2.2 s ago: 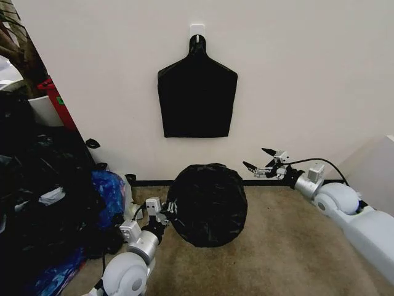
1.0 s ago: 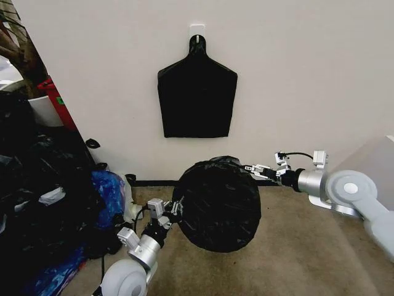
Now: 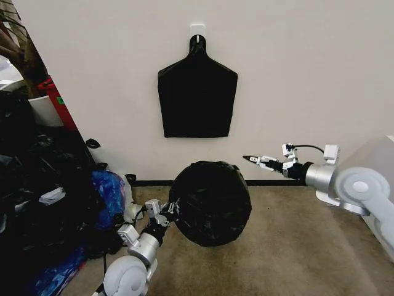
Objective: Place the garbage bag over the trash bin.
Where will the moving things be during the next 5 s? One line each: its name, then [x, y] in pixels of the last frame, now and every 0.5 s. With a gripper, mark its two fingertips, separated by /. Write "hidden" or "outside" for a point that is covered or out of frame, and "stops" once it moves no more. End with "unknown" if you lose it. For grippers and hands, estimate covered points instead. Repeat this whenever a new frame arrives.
black garbage bag: [211, 203] [198, 193] [196, 187] [196, 186] [198, 186] [202, 186] [204, 186] [197, 190] [193, 196] [199, 202] [202, 203]
white trash bin: [211, 204] [201, 195] [202, 190] [204, 189] [206, 188] [208, 187] [209, 186] [202, 191] [194, 197] [199, 203] [202, 203]
robot's left gripper: [180, 194]/[180, 194] [168, 195]/[169, 195] [172, 198]/[172, 198] [175, 201]/[176, 201] [176, 200]/[177, 200] [177, 200]/[177, 200] [178, 200]/[178, 200] [171, 201]/[172, 201] [162, 196]/[163, 195] [172, 198]/[172, 198] [175, 194]/[175, 194]
robot's right gripper: [259, 160]/[245, 155] [260, 176]/[249, 172] [251, 204]/[240, 201] [242, 203]/[230, 199] [243, 203]/[230, 199] [253, 210]/[241, 205] [258, 216]/[246, 212] [263, 217]/[248, 220] [253, 176]/[231, 180] [221, 190]/[201, 195] [201, 194]/[194, 193]

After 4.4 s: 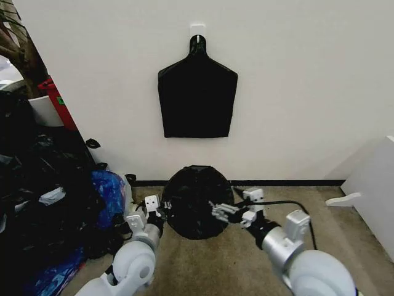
black garbage bag: [198, 202] [202, 202] [205, 203] [208, 203] [211, 202] [214, 202] [218, 203] [217, 206] [207, 203] [199, 201] [191, 197]
white trash bin: [198, 203] [202, 203] [205, 203] [208, 203] [211, 203] [214, 204] [217, 205] [220, 207] [211, 205] [201, 202] [193, 197]
robot's left gripper: [170, 197]/[170, 197] [174, 194]/[175, 193] [175, 191]/[175, 191] [176, 190]/[177, 190] [178, 188]/[179, 188] [180, 188]/[181, 188] [183, 189]/[183, 189] [184, 190]/[185, 190] [176, 189]/[177, 189] [170, 191]/[170, 191] [162, 189]/[163, 189]
robot's right gripper: [227, 189]/[205, 195] [202, 193]/[193, 192] [200, 197]/[200, 197] [204, 192]/[204, 192] [206, 191]/[206, 191] [208, 192]/[208, 192] [210, 191]/[210, 191] [213, 193]/[213, 193] [207, 194]/[206, 194] [194, 194]/[190, 193] [214, 177]/[197, 178]

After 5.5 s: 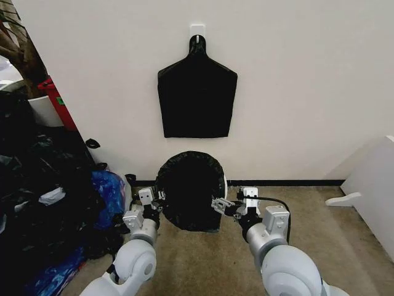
black garbage bag: [190, 192] [191, 190] [193, 188] [194, 187] [195, 187] [196, 188] [195, 191] [195, 194] [216, 205] [220, 209] [220, 209]
white trash bin: [193, 192] [194, 190] [195, 189] [195, 188] [195, 188] [196, 189] [195, 192] [195, 195] [214, 207] [218, 210] [218, 210]
robot's left gripper: [161, 183]/[161, 183] [162, 181]/[162, 181] [160, 180]/[160, 180] [160, 179]/[160, 179] [162, 180]/[162, 180] [165, 183]/[166, 183] [162, 189]/[162, 189] [168, 185]/[168, 185] [184, 186]/[185, 186] [187, 186]/[188, 186] [191, 186]/[191, 187]
robot's right gripper: [239, 191]/[213, 190] [244, 193]/[218, 194] [253, 190]/[227, 190] [259, 190]/[234, 189] [253, 185]/[229, 187] [255, 186]/[232, 188] [255, 184]/[231, 186] [255, 165]/[238, 162] [256, 171]/[242, 169] [258, 173]/[244, 171] [262, 171]/[247, 169]

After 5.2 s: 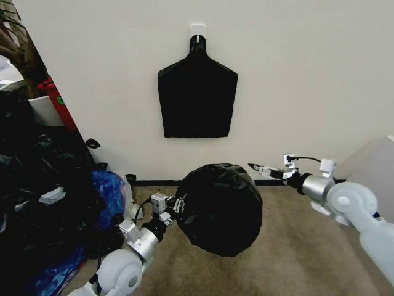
black garbage bag: [220, 209] [200, 194] [194, 184] [196, 185] [197, 185] [197, 184] [202, 185] [205, 185] stops
white trash bin: [219, 210] [202, 196] [198, 186] [201, 186] [202, 186] [203, 185] [209, 187] [212, 187] [212, 185] stops
robot's left gripper: [188, 187]/[189, 187] [171, 189]/[171, 189] [170, 194]/[170, 194] [174, 198]/[174, 198] [175, 199]/[175, 199] [176, 199]/[176, 198] [183, 202]/[183, 202] [183, 202]/[183, 202] [184, 201]/[184, 201] stops
robot's right gripper: [264, 167]/[249, 165] [267, 172]/[254, 168] [255, 213]/[244, 206] [241, 216]/[230, 205] [236, 216]/[224, 206] [247, 223]/[233, 213] [237, 218]/[223, 208] [235, 209]/[221, 199] [239, 213]/[225, 202] [239, 218]/[224, 207] [248, 229]/[233, 219]

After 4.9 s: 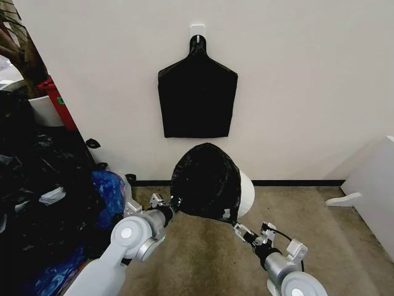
black garbage bag: [206, 183] [208, 184] [204, 187] [197, 191] [206, 193] [216, 194] [219, 194] stops
white trash bin: [213, 183] [214, 184] [209, 188] [199, 192] [206, 194] [215, 195] [218, 195] stops
robot's left gripper: [185, 199]/[185, 199] [187, 200]/[187, 200] [181, 199]/[181, 199] [170, 197]/[170, 197] [179, 190]/[179, 190] [186, 185]/[186, 185] [188, 182]/[188, 182] stops
robot's right gripper: [247, 228]/[231, 218] [253, 227]/[236, 219] [252, 238]/[234, 234] [263, 201]/[240, 199] [224, 183]/[205, 186] [215, 189]/[208, 189] [211, 189]/[211, 189] [214, 187]/[214, 187] [218, 188]/[218, 188] [218, 188]/[218, 188] [222, 188]/[221, 188]

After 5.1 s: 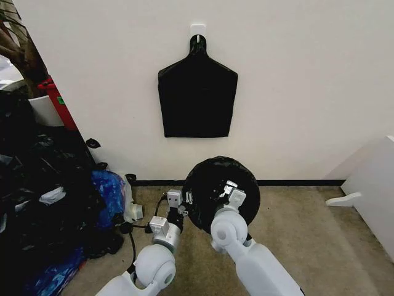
black garbage bag: [222, 194] [221, 194] [222, 195] [223, 196] [225, 198] [230, 201] [228, 199] [219, 193] [213, 194] [214, 205] [216, 217]
white trash bin: [221, 195] [221, 196] [221, 196] [222, 197] [225, 199] [229, 203] [227, 200] [218, 194] [213, 195] [214, 207] [215, 218]
robot's left gripper: [190, 181]/[190, 181] [189, 181]/[189, 181] [191, 181]/[191, 181] [190, 181]/[191, 181] [192, 182]/[192, 182] [197, 185]/[197, 185] [196, 183]/[196, 183] [186, 182]/[187, 182] [179, 188]/[180, 187] [180, 201]/[180, 201] [189, 214]/[189, 214]
robot's right gripper: [218, 188]/[218, 188] [216, 187]/[216, 187] [219, 188]/[219, 188] [212, 186]/[212, 186] [218, 184]/[218, 184] [223, 186]/[223, 185] [219, 186]/[219, 186] [211, 185]/[209, 184] [227, 167]/[211, 165] [288, 169]/[261, 170] [302, 188]/[275, 187]

